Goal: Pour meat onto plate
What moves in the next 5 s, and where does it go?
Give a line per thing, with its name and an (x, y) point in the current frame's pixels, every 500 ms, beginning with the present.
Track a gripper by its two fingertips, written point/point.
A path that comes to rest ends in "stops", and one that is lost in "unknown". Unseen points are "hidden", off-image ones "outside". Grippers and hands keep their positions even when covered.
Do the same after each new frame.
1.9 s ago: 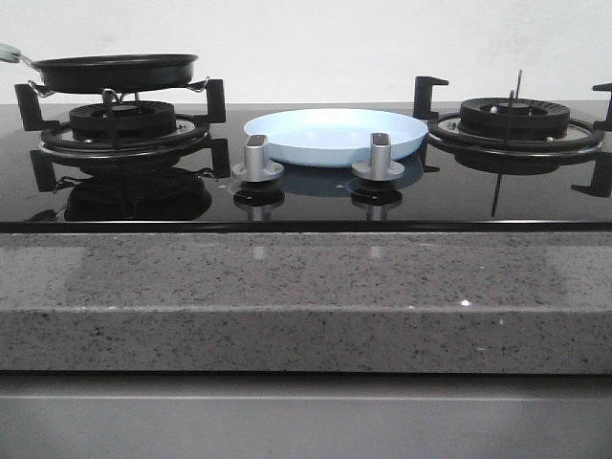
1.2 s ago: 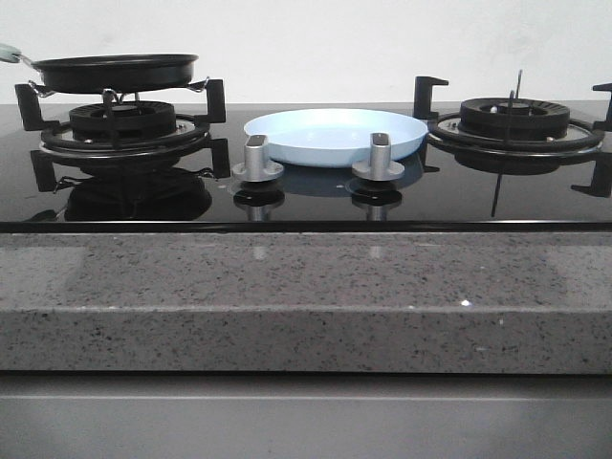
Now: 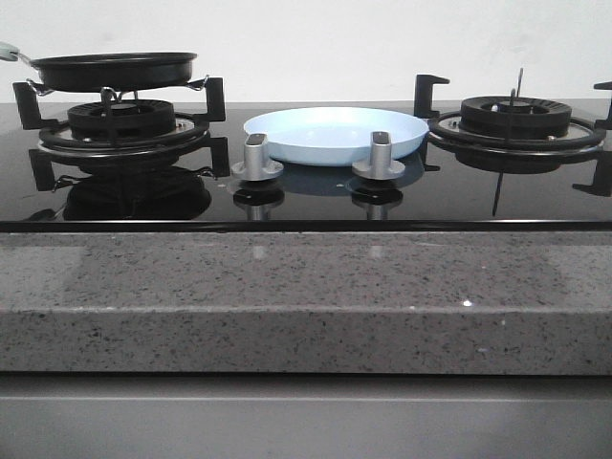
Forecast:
light blue plate: (336, 137) (336, 137) (336, 137) (336, 137) (336, 137) (336, 137) (336, 137) (335, 137) (333, 135) (337, 113) (324, 91)
robot's right gripper: outside outside outside outside outside (416, 64)/(462, 71) (393, 102)/(425, 105) (393, 118)/(420, 121) (401, 121)/(404, 122) (407, 83)/(409, 83) outside

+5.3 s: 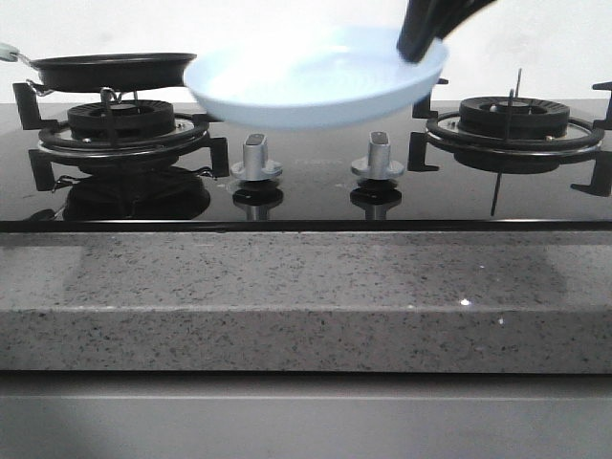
light blue plate: (316, 78) (311, 118) stops
black frying pan: (113, 73) (113, 73) (113, 73) (113, 73) (113, 73) (113, 73) (113, 73) (114, 70) (133, 48) (173, 5) (238, 1)
robot's left gripper: outside outside outside outside outside outside outside/(6, 18) outside/(0, 24) outside outside outside
robot's right gripper: (415, 42)/(417, 43) (409, 86)/(412, 87) stops

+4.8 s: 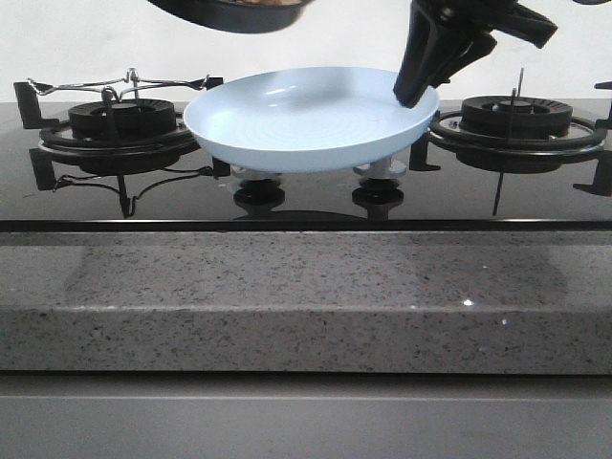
black frying pan: (228, 0) (254, 1) (280, 3) (266, 0) (266, 0) hidden (139, 8) (118, 44) (111, 64) (111, 70) (110, 73)
brown meat pieces: (268, 1) (284, 41) (301, 81) (299, 127) stops
robot's left gripper: outside outside outside outside outside outside outside outside outside outside/(0, 11) (0, 66)/(16, 9)

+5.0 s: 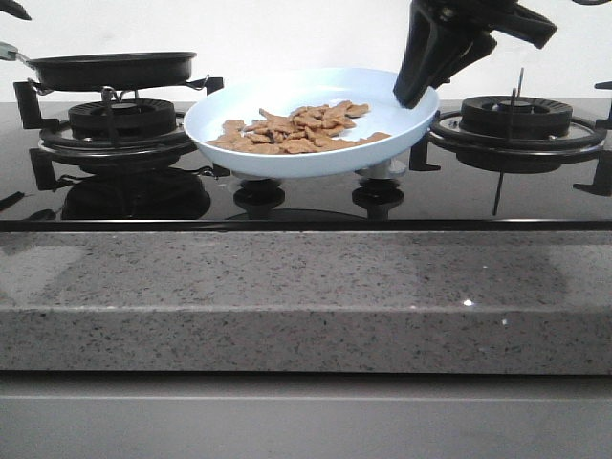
light blue plate: (311, 122) (311, 122) (311, 122) (311, 122) (311, 122) (311, 122) (311, 122) (304, 86) (318, 86) (315, 136) (315, 137)
brown meat pieces: (296, 130) (296, 130) (296, 130) (296, 130) (296, 130) (296, 130) (296, 130) (289, 93) (305, 89) (309, 137) (309, 138)
robot's left gripper: outside/(16, 9) (3, 69)/(19, 13) outside outside outside outside outside stops
robot's right gripper: (409, 85)/(411, 86) (409, 85)/(411, 86) (409, 85)/(411, 86) (409, 85)/(411, 86) (409, 85)/(411, 86) (409, 85)/(411, 86) (409, 85)/(411, 86) (400, 41)/(403, 42) (398, 78)/(400, 79) (392, 94)/(406, 101) (403, 47)/(404, 48)

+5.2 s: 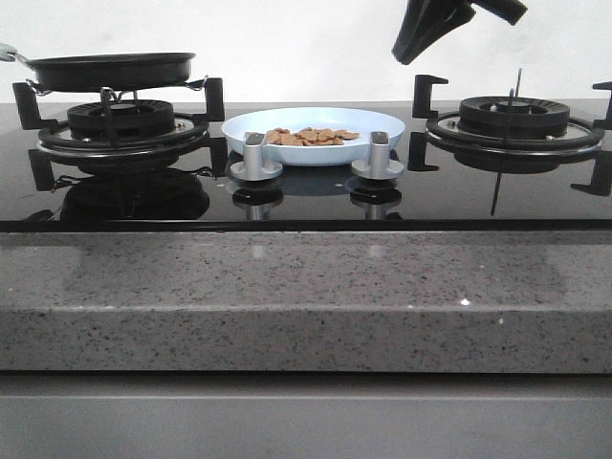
robot's right gripper: (405, 49)/(405, 49) outside outside outside outside outside outside outside outside outside outside

